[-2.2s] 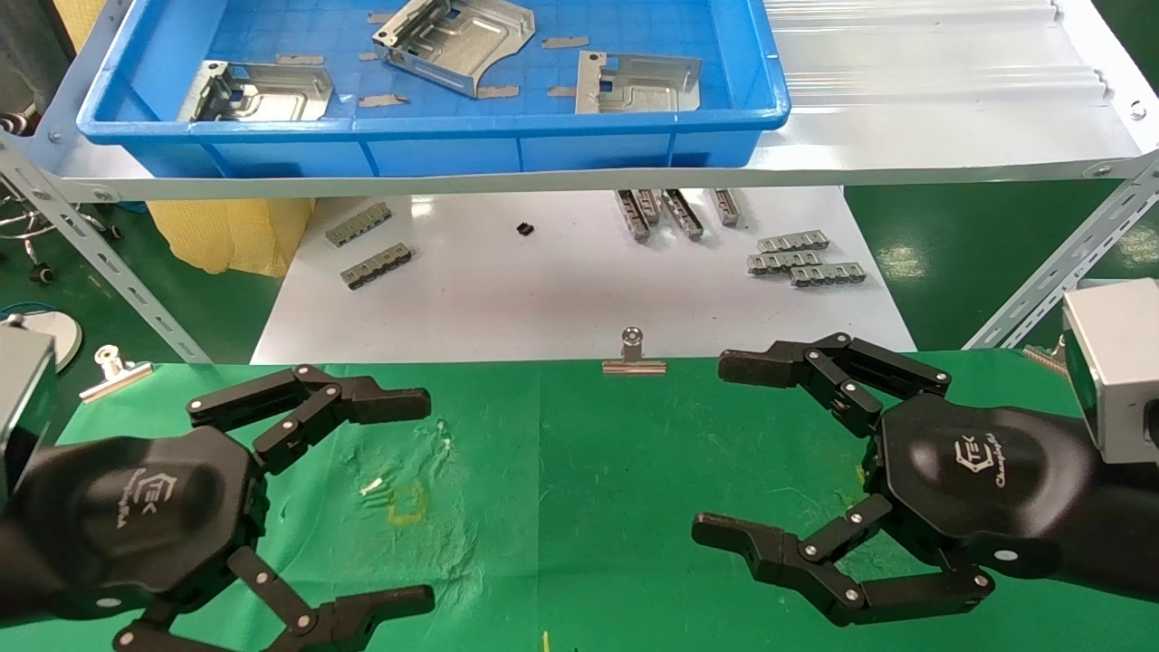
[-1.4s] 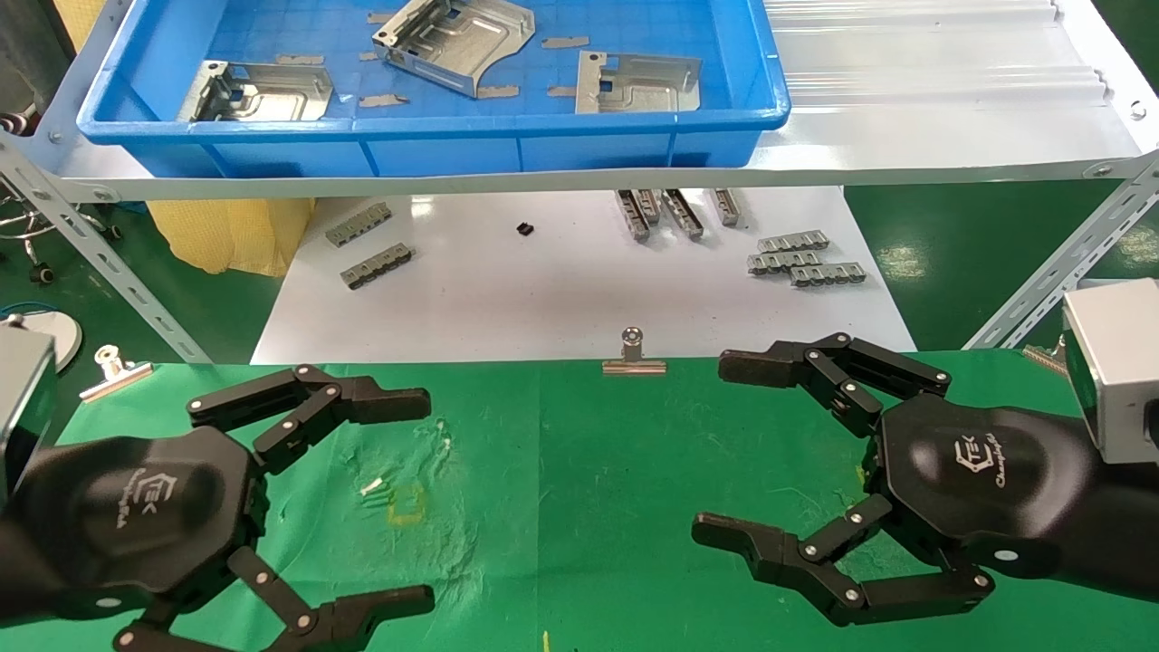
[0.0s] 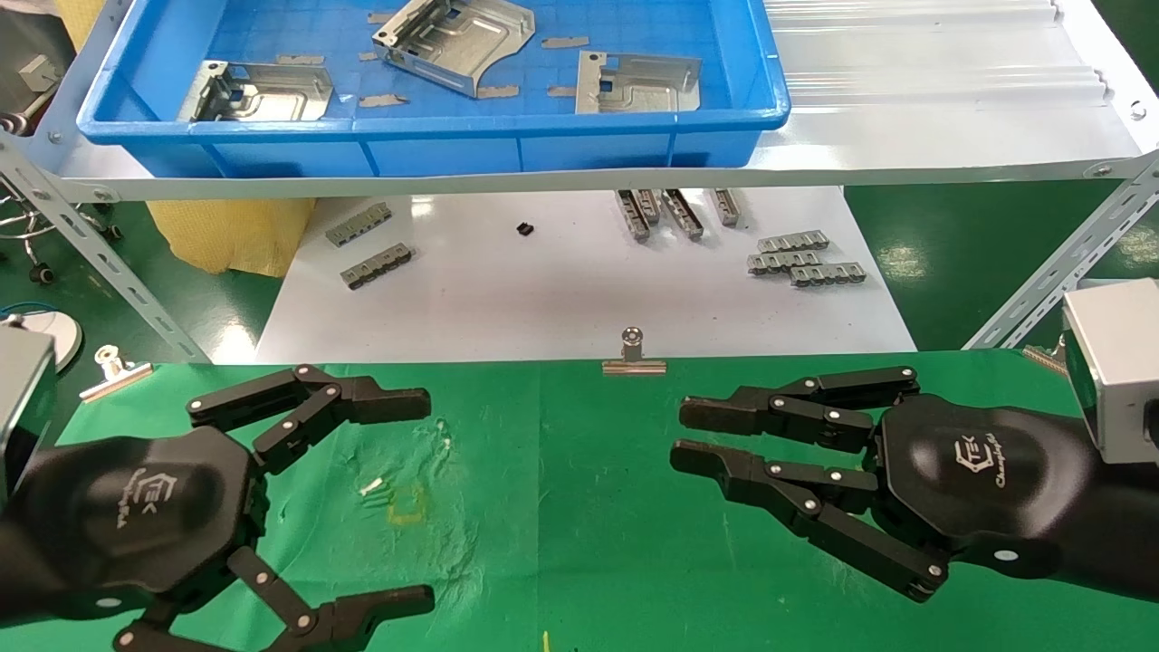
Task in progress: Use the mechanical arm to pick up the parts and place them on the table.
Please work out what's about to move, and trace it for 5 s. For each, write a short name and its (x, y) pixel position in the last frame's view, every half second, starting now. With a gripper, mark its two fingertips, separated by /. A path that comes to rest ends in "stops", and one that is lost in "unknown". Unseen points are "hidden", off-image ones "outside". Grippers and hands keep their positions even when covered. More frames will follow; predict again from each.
silver stamped metal bracket: (456, 40) (456, 40) (456, 40) (456, 40) (456, 40) (456, 40) (456, 40) (453, 28) (449, 14) (456, 35) (509, 203)
robot's left gripper: (428, 574)/(424, 412) (428, 574)/(424, 412) (428, 574)/(424, 412) (436, 544)/(429, 385) (457, 203)/(418, 87) outside (441, 7)/outside (439, 14)/outside (431, 3)/outside outside (457, 47)/(452, 32)
robot's right gripper: (680, 459)/(687, 400) (679, 435)/(680, 421) (679, 432)/(679, 424) (679, 432)/(679, 424) (678, 438)/(681, 419) (682, 467)/(689, 394) (695, 504)/(708, 370) (706, 522)/(719, 360) stops

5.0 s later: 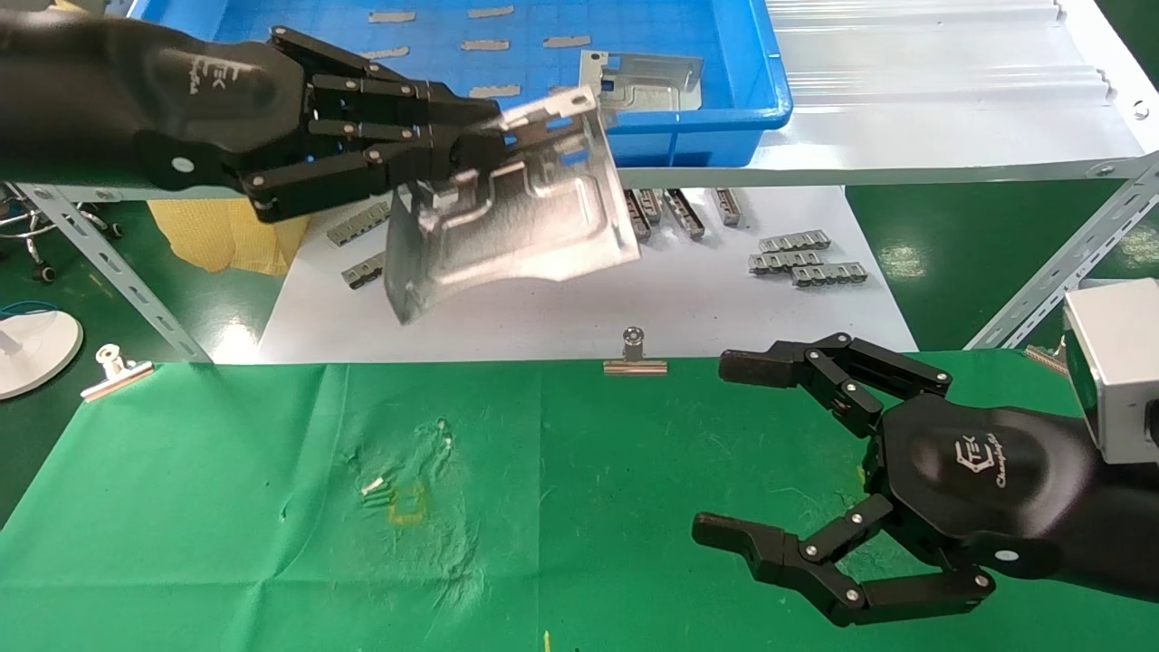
silver stamped metal bracket: (509, 203) (348, 252) (310, 368) (357, 513) (421, 528) (447, 534) stops
robot's left gripper: (457, 47)/(452, 32) (404, 269)/(402, 252) (422, 402)/(423, 385) (471, 495)/(475, 481) (478, 490)/(484, 477) (463, 445)/(468, 414) (475, 405)/(467, 331) (472, 428)/(460, 324) (474, 457)/(462, 340) (464, 489)/(454, 360) (445, 532)/(438, 387)

